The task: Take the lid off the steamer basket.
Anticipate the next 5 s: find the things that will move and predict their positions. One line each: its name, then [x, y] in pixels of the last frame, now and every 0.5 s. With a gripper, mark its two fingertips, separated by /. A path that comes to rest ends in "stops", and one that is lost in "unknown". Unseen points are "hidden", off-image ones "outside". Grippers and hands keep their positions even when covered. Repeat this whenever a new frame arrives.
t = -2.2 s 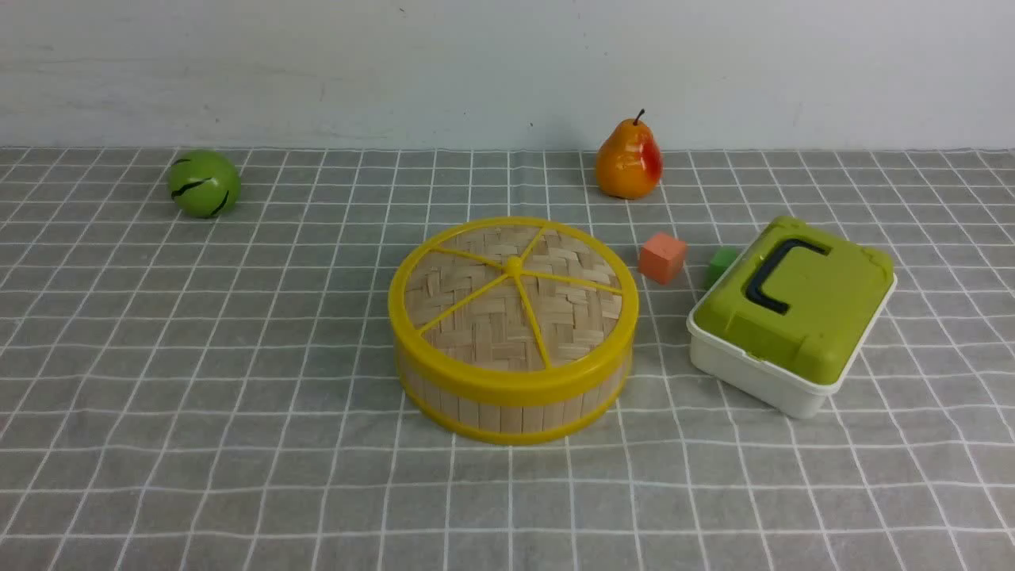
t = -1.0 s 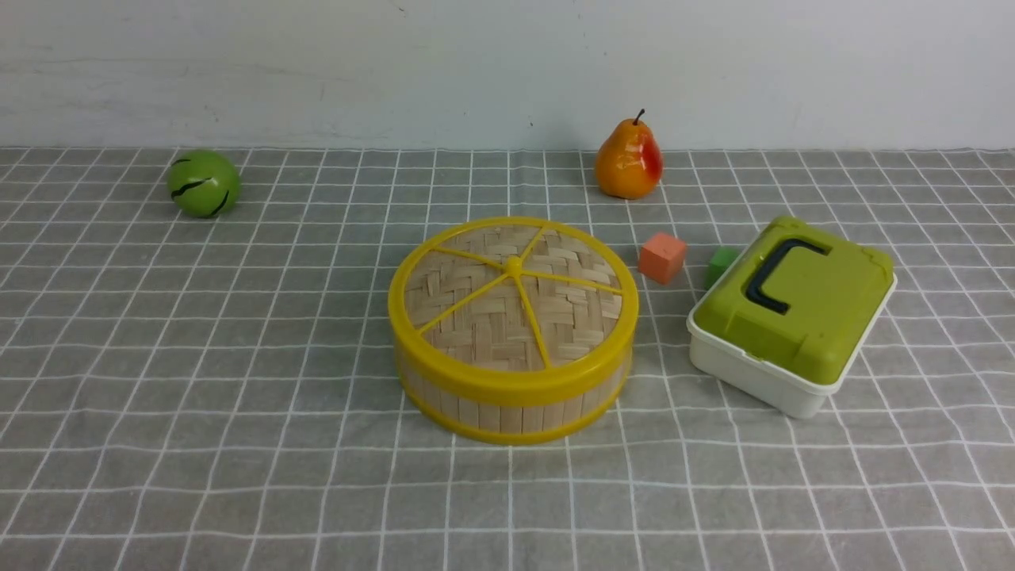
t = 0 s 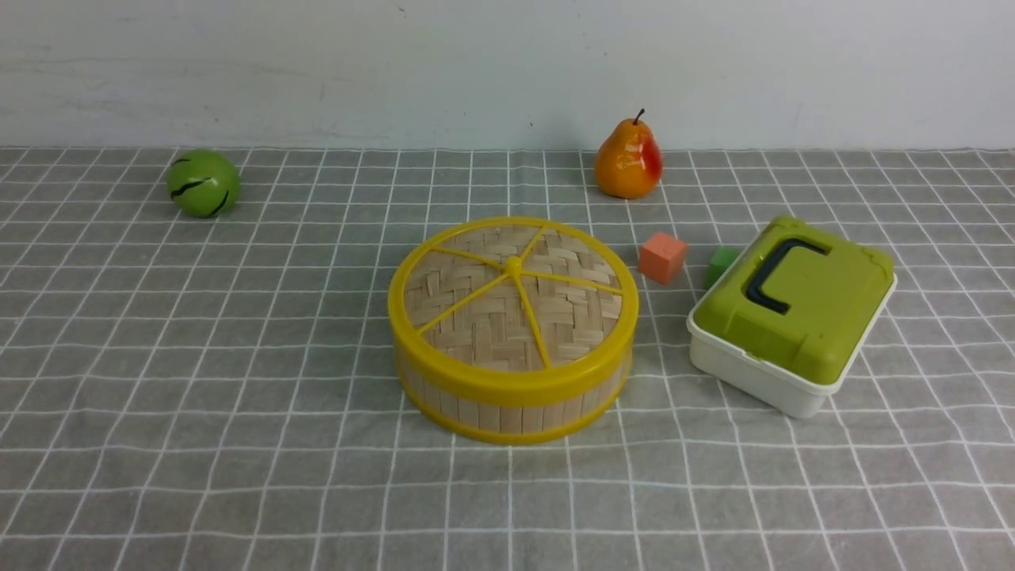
woven bamboo steamer lid with yellow rim: [514, 303] [514, 303] [514, 303] [514, 303] [514, 303] [514, 303] [513, 299] [426, 203] [275, 167] [246, 325] [257, 341]
robot's left gripper: outside outside [257, 60]/[257, 60] [509, 171]/[515, 173] [519, 232]/[561, 249] [501, 253]/[535, 264] [504, 268]/[518, 271] [486, 135]/[502, 137] [168, 111]/[186, 110] [243, 285]/[258, 285] [236, 308]/[273, 308]

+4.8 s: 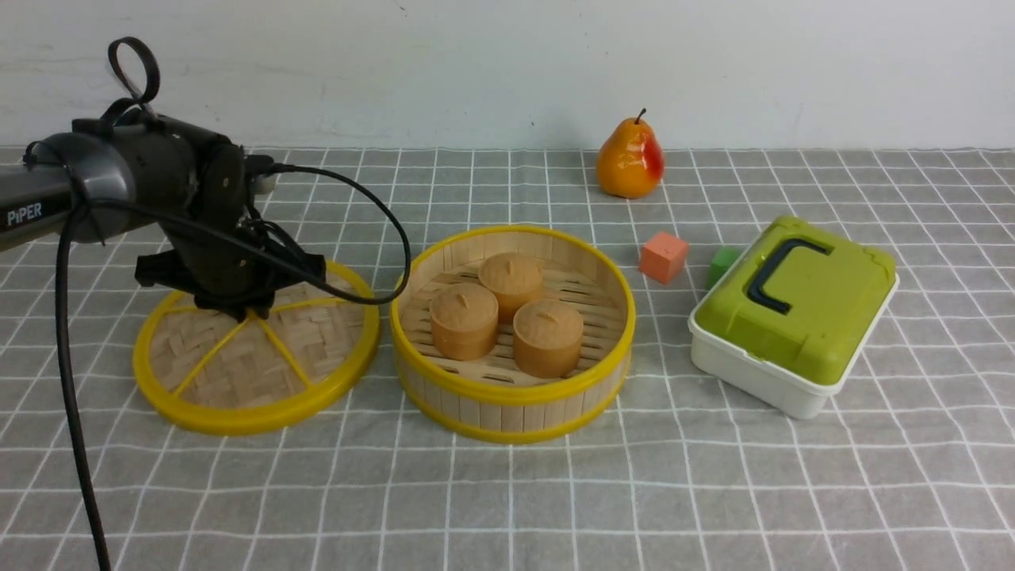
robot's left gripper: [246, 313]/[262, 313] [195, 168]/[238, 166] outside outside outside outside outside outside stops

